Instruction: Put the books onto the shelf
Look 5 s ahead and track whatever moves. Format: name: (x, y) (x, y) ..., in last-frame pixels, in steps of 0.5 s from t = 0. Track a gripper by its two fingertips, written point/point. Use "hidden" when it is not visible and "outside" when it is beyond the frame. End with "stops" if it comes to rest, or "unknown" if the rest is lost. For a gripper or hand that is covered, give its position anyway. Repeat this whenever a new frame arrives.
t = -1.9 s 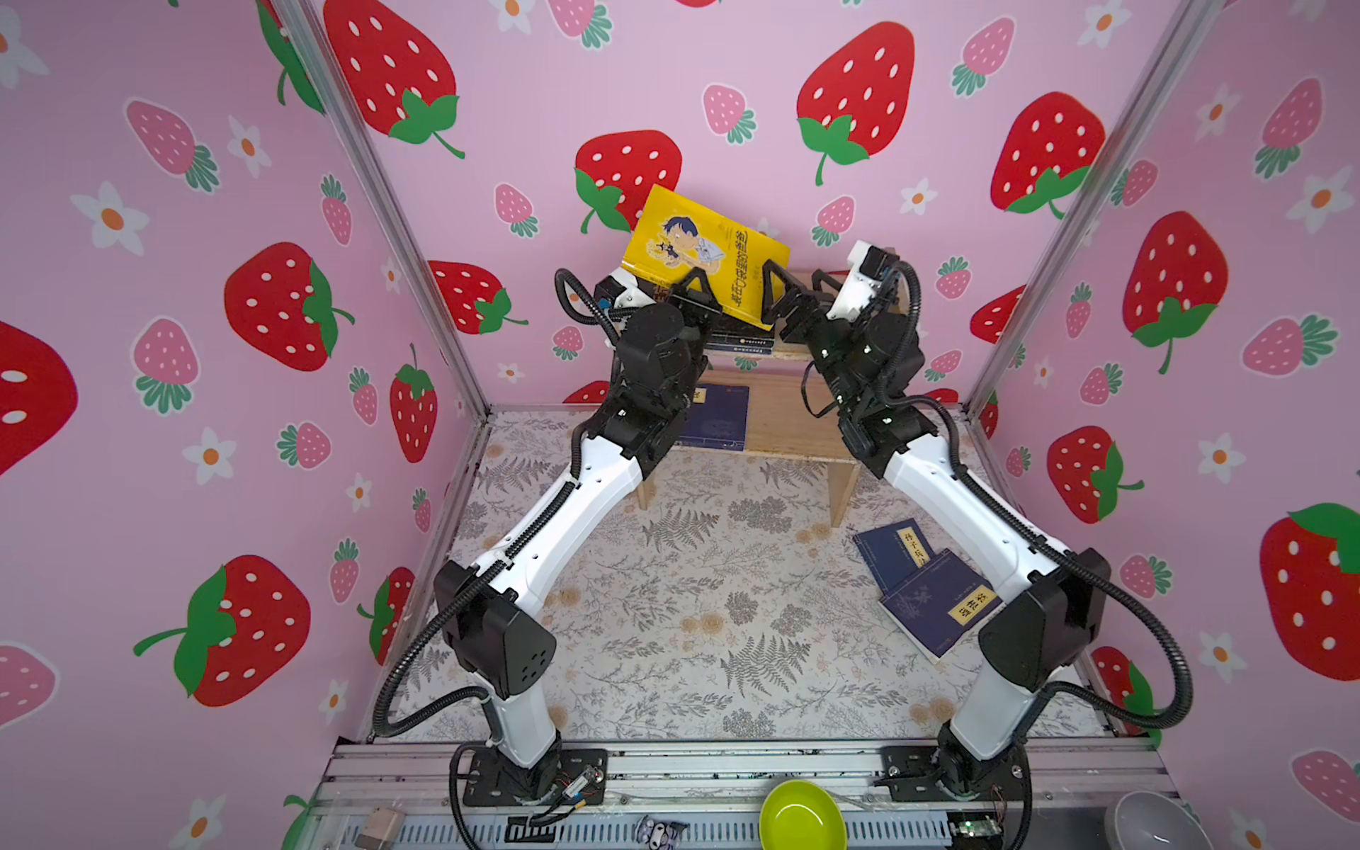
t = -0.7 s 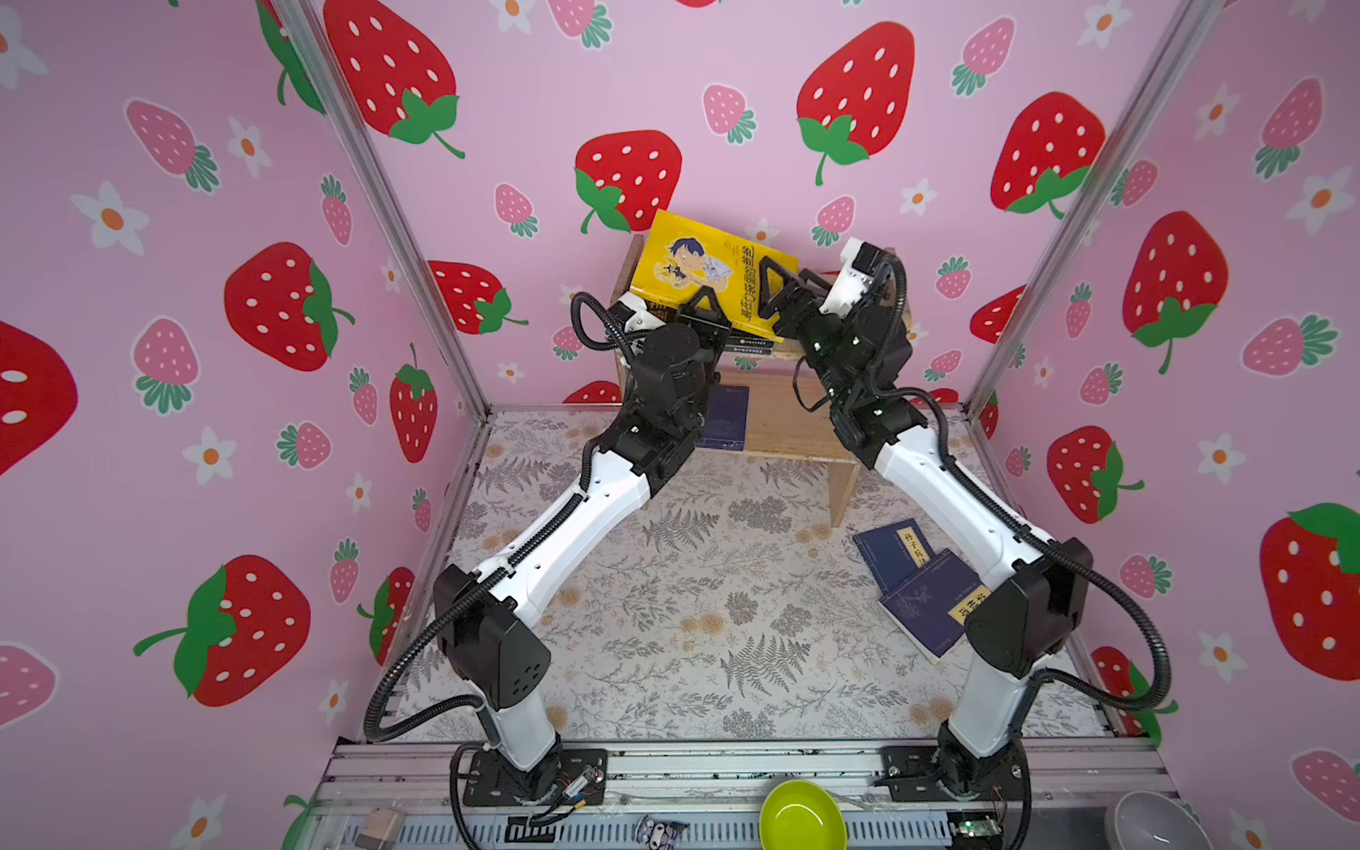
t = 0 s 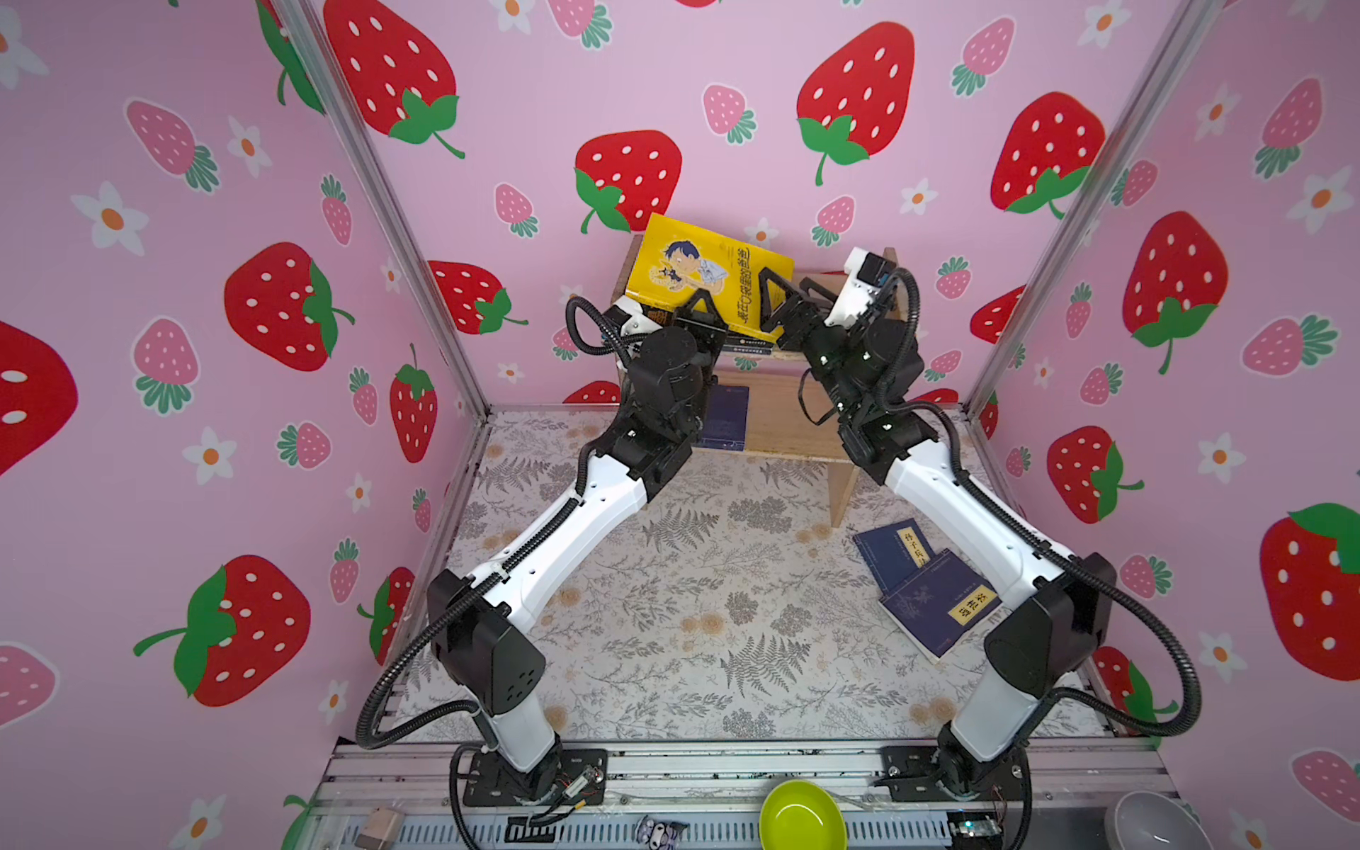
robot's left gripper: (702, 297)/(704, 291) (701, 301)/(704, 291) (678, 319)/(691, 280) (529, 336)/(563, 294) (588, 335)/(636, 328) (611, 323)/(654, 321) (605, 316)/(647, 313) (612, 313)/(653, 322) (617, 306)/(651, 317) (602, 325)/(647, 339) (601, 334)/(648, 349)
robot's right gripper: (766, 268)/(801, 278) (763, 267)/(794, 277) (761, 264)/(791, 275) (755, 269)/(794, 277) (768, 280)/(814, 284) (762, 272)/(794, 277) (746, 269)/(770, 272) (745, 272)/(782, 273) stops

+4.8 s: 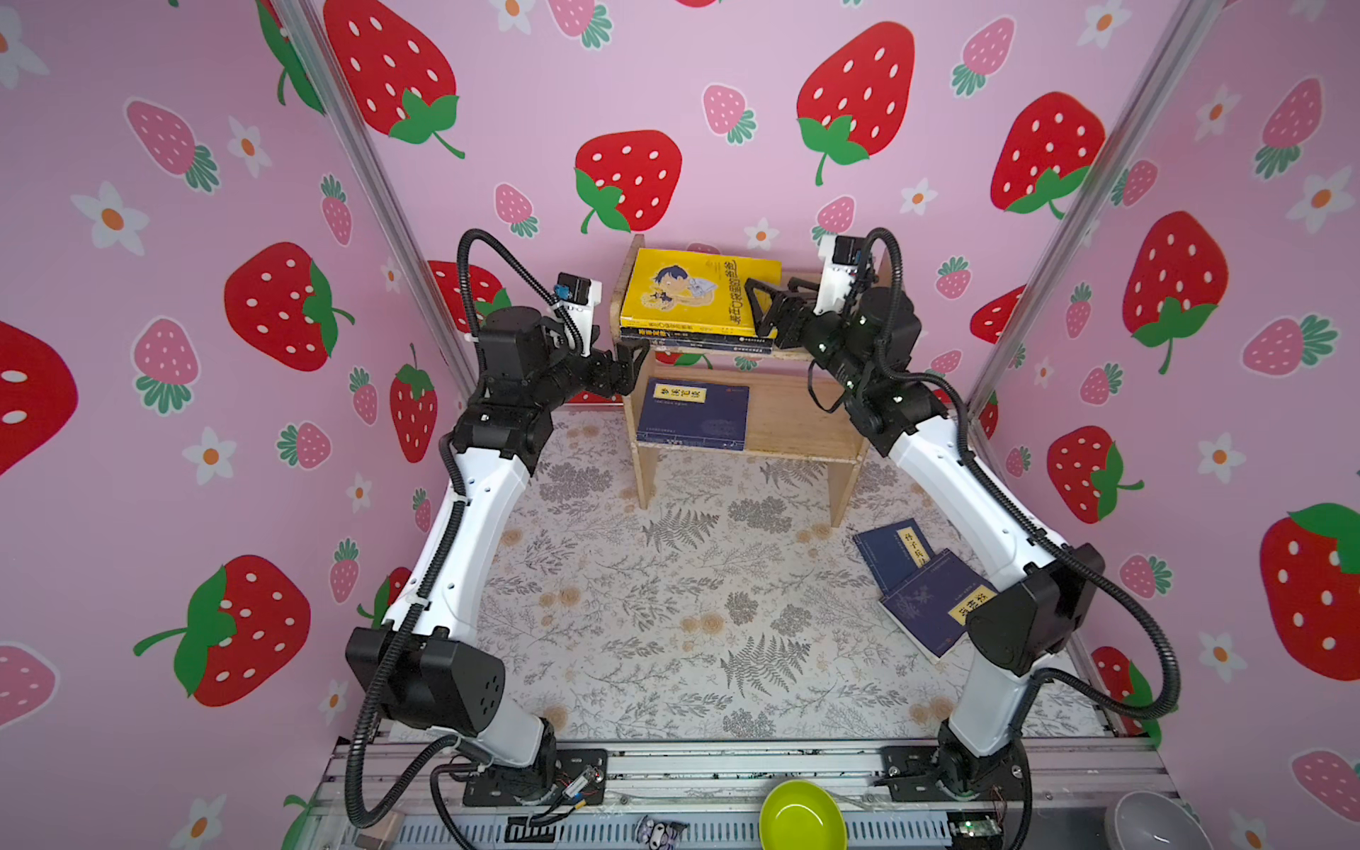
navy book with yellow label: (943, 601) (943, 601) (943, 601) (941, 601) (940, 601) (913, 595) (881, 599) (871, 603) (873, 601) (858, 603) (795, 529)
blue book with yellow label: (901, 563) (901, 563) (901, 563) (901, 563) (901, 563) (888, 561) (868, 563) (859, 565) stops
robot's left gripper: (602, 329)/(648, 344) (578, 354)/(632, 368) (642, 432)/(689, 441) (773, 572)/(817, 588) (855, 567)/(899, 587) (866, 581)/(907, 598) (840, 587)/(876, 594) (854, 588)/(876, 588) (852, 584)/(860, 582) (835, 590)/(838, 590) (771, 525)/(774, 524)
robot's right gripper: (751, 277)/(790, 278) (755, 275)/(804, 273) (924, 349)/(996, 362) (961, 524)/(1012, 558) (970, 560)/(1006, 603) (940, 546)/(968, 574) (882, 561)/(910, 584) (870, 556)/(897, 579) (868, 557)/(895, 581) (869, 542)/(900, 569) (889, 469)/(920, 493)

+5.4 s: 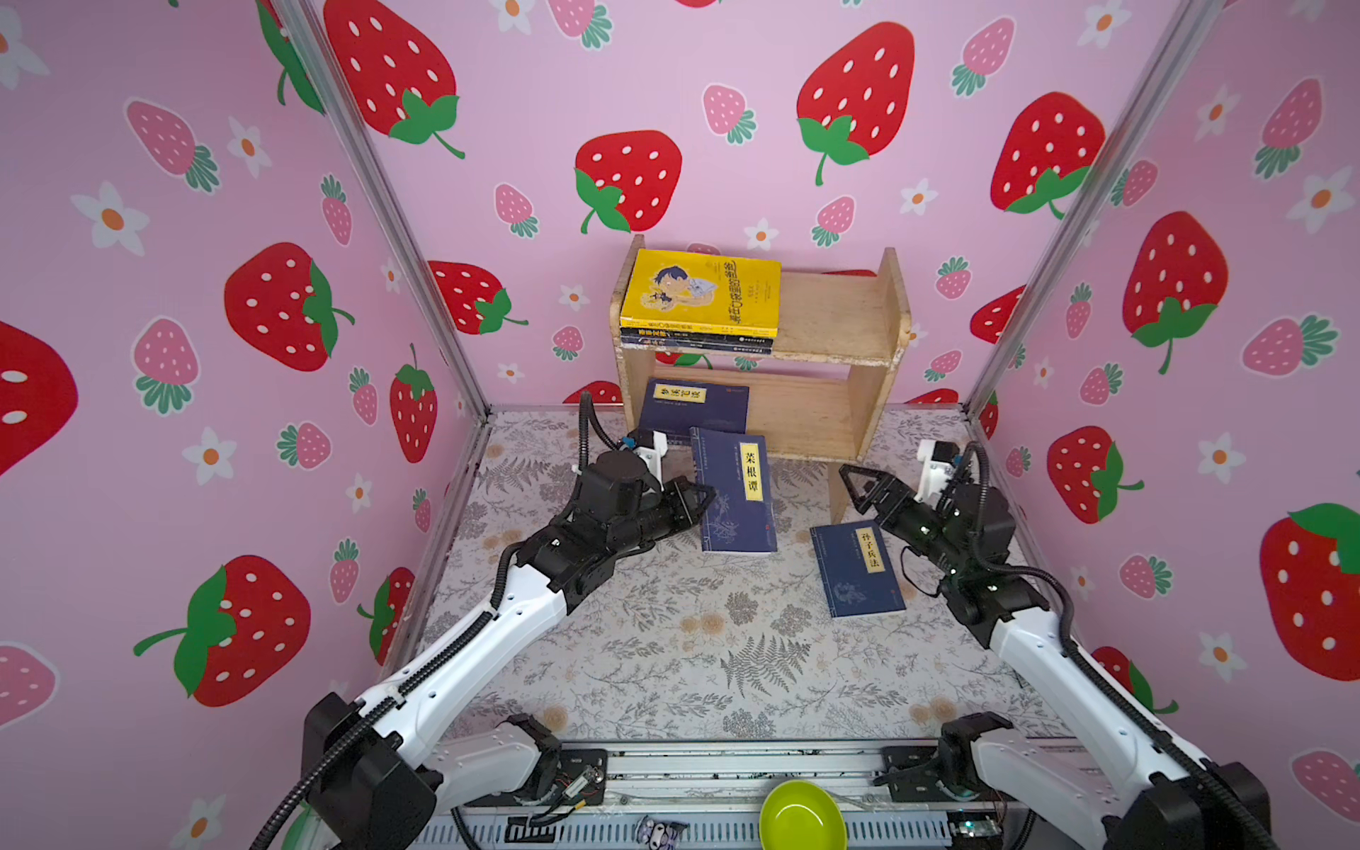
navy book with yellow label: (735, 491) (699, 436) (703, 414) (716, 416) (722, 419) (748, 419) (746, 427) (737, 424) (700, 409) stops
robot's left gripper: (710, 493)/(714, 492) (677, 448)/(680, 446) (685, 425)/(688, 422) (701, 431)/(703, 429) (699, 442)/(710, 431) (661, 448)/(690, 428) (695, 449)/(713, 440) (703, 430)/(705, 428) (670, 416)/(672, 413) stops
robot's right gripper: (841, 467)/(861, 483) (772, 485)/(779, 494) (736, 468)/(737, 479) (724, 450)/(721, 460) (730, 445)/(730, 446) (755, 444)/(755, 446) (760, 456)/(760, 457) (756, 452)/(757, 457) (762, 405)/(774, 415) (741, 415)/(760, 425) (731, 409)/(751, 418)

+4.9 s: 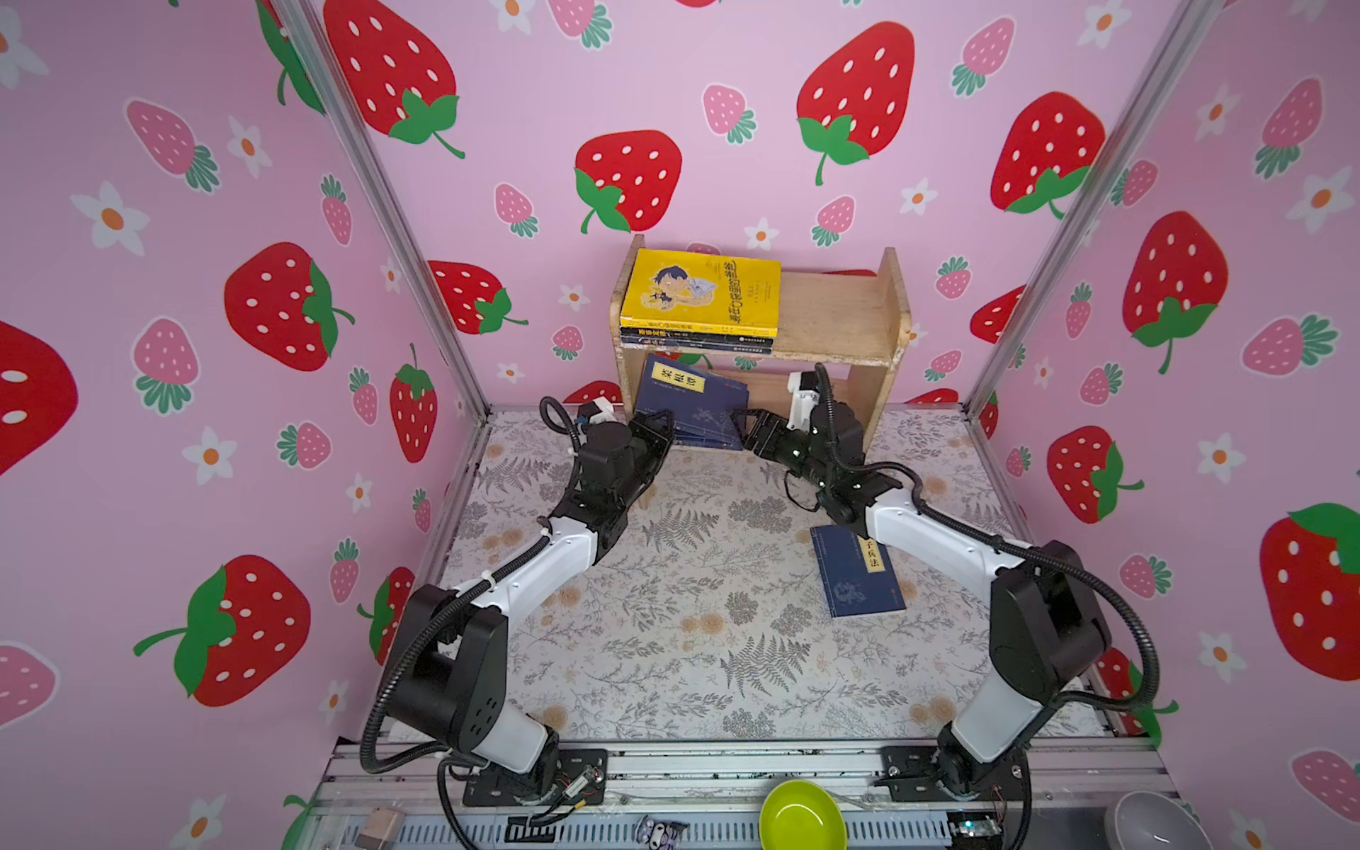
robot's left gripper: (668, 415)/(669, 412) (670, 415)/(672, 411) (672, 416)/(674, 413) (668, 430)/(676, 410) (625, 423)/(648, 390) (622, 446)/(658, 440) (615, 455)/(652, 454) (612, 452)/(646, 450) stops
robot's right gripper: (733, 408)/(752, 417) (724, 413)/(744, 421) (724, 411)/(743, 419) (725, 409)/(743, 417) (725, 409)/(743, 416) (718, 408)/(743, 416) (714, 411)/(744, 415) (714, 411)/(743, 415) (714, 407)/(744, 410) (711, 419)/(749, 411) (717, 449)/(753, 432)

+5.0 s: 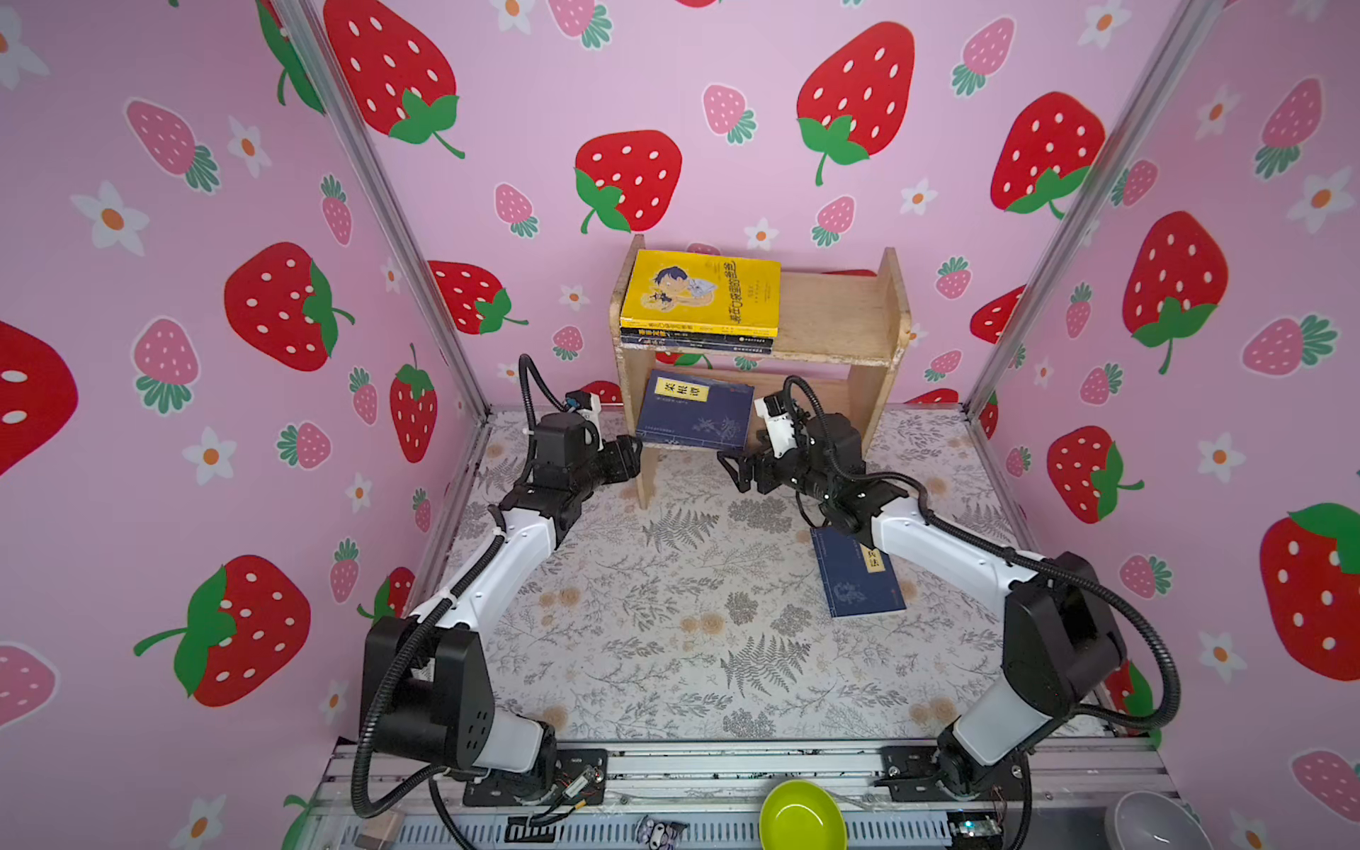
blue book with yellow label: (858, 567) (858, 567) (858, 567) (858, 567) (858, 567) (858, 567) (858, 567) (845, 567) (790, 564) (763, 555) (750, 544)
robot's left gripper: (610, 448)/(641, 443) (610, 448)/(642, 442) (609, 448)/(641, 442) (608, 448)/(640, 442) (605, 449)/(638, 443) (638, 497)/(679, 491) (725, 555)/(766, 550) (760, 567)/(802, 559) (747, 572)/(789, 557) (730, 569)/(761, 543) (723, 563)/(743, 537)
robot's right gripper: (717, 449)/(753, 432) (719, 446)/(746, 432) (721, 445)/(744, 433) (727, 439)/(742, 432) (724, 452)/(757, 435) (798, 503)/(849, 495) (868, 531)/(916, 548) (845, 560)/(887, 570) (791, 563)/(822, 566) (765, 548)/(790, 551) (749, 534)/(772, 536)

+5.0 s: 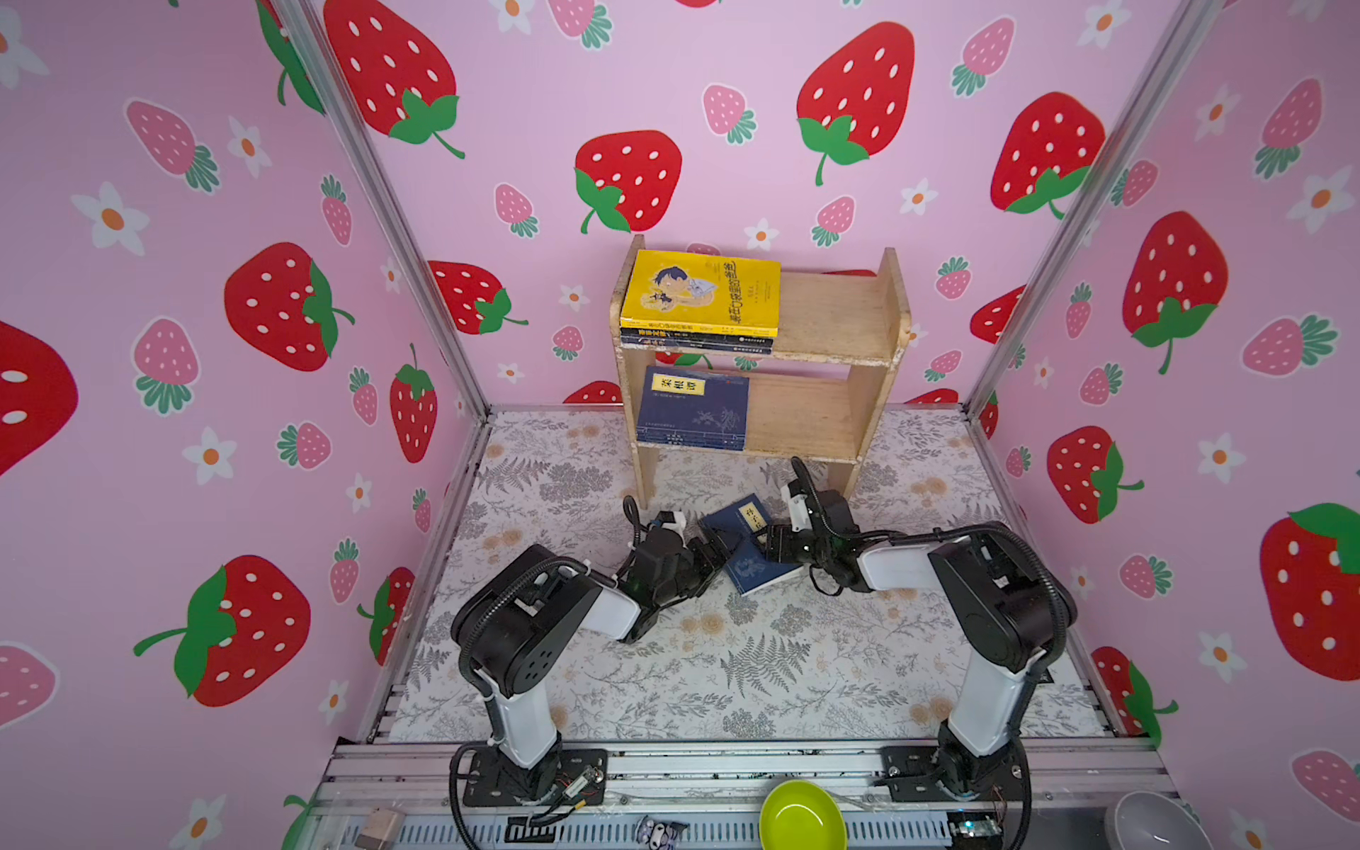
blue book with yellow label: (750, 544) (746, 540) (720, 555) (682, 582) (677, 582) (673, 581) (670, 572) (665, 572) (667, 572) (664, 560) (667, 510)
robot's left gripper: (723, 563)/(743, 537) (721, 558)/(735, 531) (723, 539)/(731, 513) (717, 540)/(730, 513) (626, 582)/(663, 554) (637, 606)/(673, 579) (644, 593)/(673, 565) (643, 589)/(666, 562) (652, 588)/(662, 575) (653, 572)/(655, 569) (658, 523)/(660, 521)
robot's right gripper: (749, 534)/(772, 536) (745, 532)/(768, 532) (742, 530)/(762, 531) (719, 553)/(737, 552) (705, 564)/(721, 561) (699, 563)/(705, 561) (686, 553)/(691, 552) (683, 553)/(688, 552) (683, 554)/(688, 552) (685, 551)/(700, 547) (743, 494)/(765, 500)

